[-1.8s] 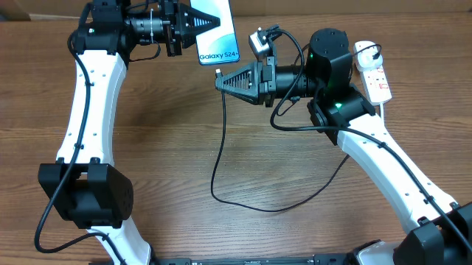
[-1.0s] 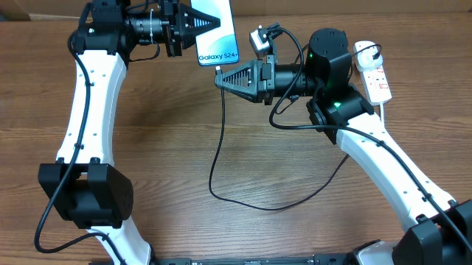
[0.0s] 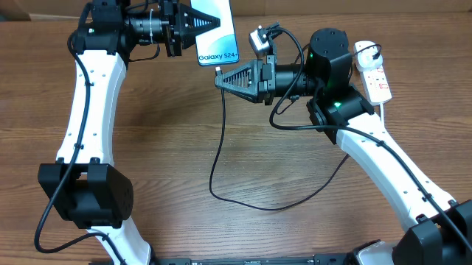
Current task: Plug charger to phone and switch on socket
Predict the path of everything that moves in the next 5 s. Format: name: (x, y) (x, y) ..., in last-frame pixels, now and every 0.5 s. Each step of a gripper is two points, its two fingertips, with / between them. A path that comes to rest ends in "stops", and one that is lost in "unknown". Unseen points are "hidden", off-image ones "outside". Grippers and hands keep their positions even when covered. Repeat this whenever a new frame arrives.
Galaxy S24+ smartphone: (213, 27) (213, 27) (213, 27) (213, 27) (212, 27) (209, 27) (209, 28) (209, 28) (209, 30) (209, 33) (209, 36)
robot's left gripper: (217, 25)/(217, 25) (217, 25)/(217, 25) (218, 25)/(218, 25) (218, 26)/(218, 25) (218, 26)/(218, 26) (215, 24)/(215, 24) (215, 25)/(215, 24) (215, 25)/(215, 25) (214, 30)/(214, 30) (214, 32)/(214, 32) (214, 35)/(214, 35)

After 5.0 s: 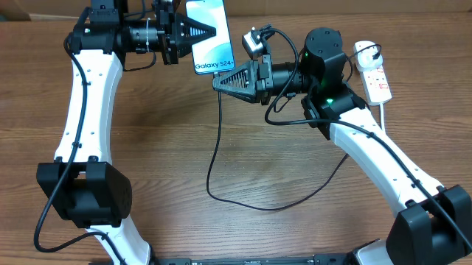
Galaxy S24+ smartphone: (209, 36) (209, 36) (211, 37) (190, 32) (186, 35) (217, 65) (232, 79) (243, 88) (239, 91) (238, 95) (238, 96)
black charger cable plug: (217, 79) (216, 79) (217, 81) (204, 74) (202, 76) (225, 100) (236, 111) (244, 120) (241, 122) (240, 126) (240, 126)
robot's left gripper: (214, 35)/(214, 35) (214, 35)/(214, 35) (216, 35)/(216, 35) (193, 29)/(193, 29) (190, 35)/(190, 35) (219, 64)/(219, 64) (228, 73)/(228, 73) (244, 87)/(245, 87) (242, 90)/(242, 90) (241, 95)/(242, 94) (236, 96)/(242, 93)
robot's right gripper: (217, 85)/(217, 85) (217, 85)/(217, 85) (216, 78)/(217, 83) (217, 78)/(219, 86) (237, 88)/(246, 101) (254, 97)/(266, 108) (256, 103)/(268, 114) (257, 107)/(270, 117) stops

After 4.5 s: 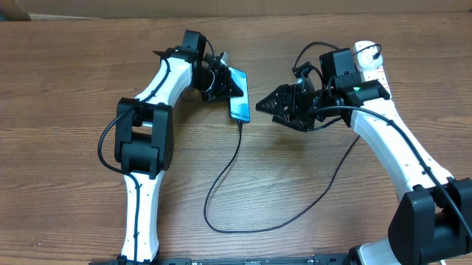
robot's left gripper: (241, 95)/(242, 94) (236, 96)/(242, 93) (225, 100)/(230, 97) (205, 84)/(212, 82) (122, 59)/(137, 53) (82, 106)/(102, 99) (59, 154)/(115, 137) (81, 148)/(129, 127) (103, 136)/(147, 119) stops
robot's right gripper: (259, 109)/(273, 119) (259, 109)/(273, 119) (261, 110)/(278, 121) (261, 111)/(283, 125) (261, 117)/(285, 130) (263, 118)/(287, 129) (318, 82)/(342, 99) (408, 54)/(427, 83) (420, 51)/(446, 80) (423, 39)/(450, 64) (396, 58)/(425, 77)

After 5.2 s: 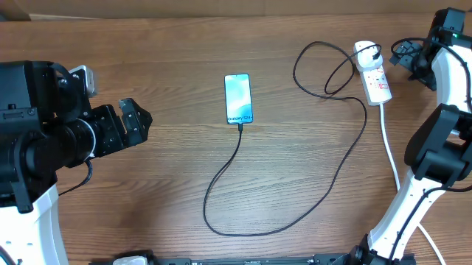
robot's right gripper: (398, 61)/(426, 79) (393, 64)/(420, 82) (385, 71)/(411, 89) (384, 70)/(411, 88) (384, 70)/(411, 88) (384, 68)/(411, 86) (382, 69)/(407, 87) (381, 70)/(406, 89) (382, 73)/(408, 91) (383, 72)/(409, 89) (382, 68)/(407, 86)

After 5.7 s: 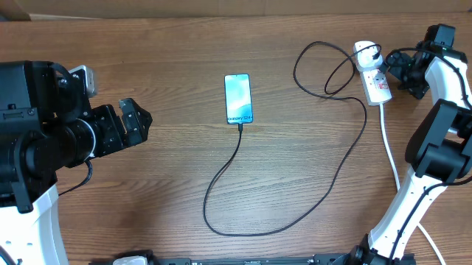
robot's right gripper: (381, 69)/(407, 87) (379, 71)/(404, 90) (379, 73)/(405, 93) (406, 60)/(438, 90) (371, 94)/(413, 115) (369, 147)/(411, 164) (367, 159)/(408, 177) (367, 159)/(408, 177) (367, 161)/(409, 179) (358, 166)/(399, 173) (347, 160)/(386, 161)

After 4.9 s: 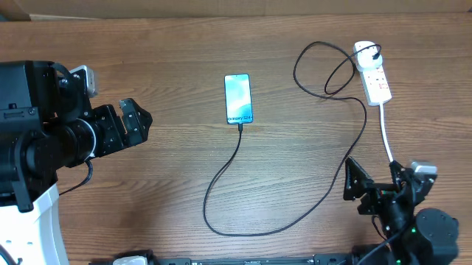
robot's right gripper: (349, 161)/(389, 162) (344, 151)/(383, 149) (342, 146)/(380, 144) (342, 144)/(381, 142) (337, 149)/(377, 146) stops

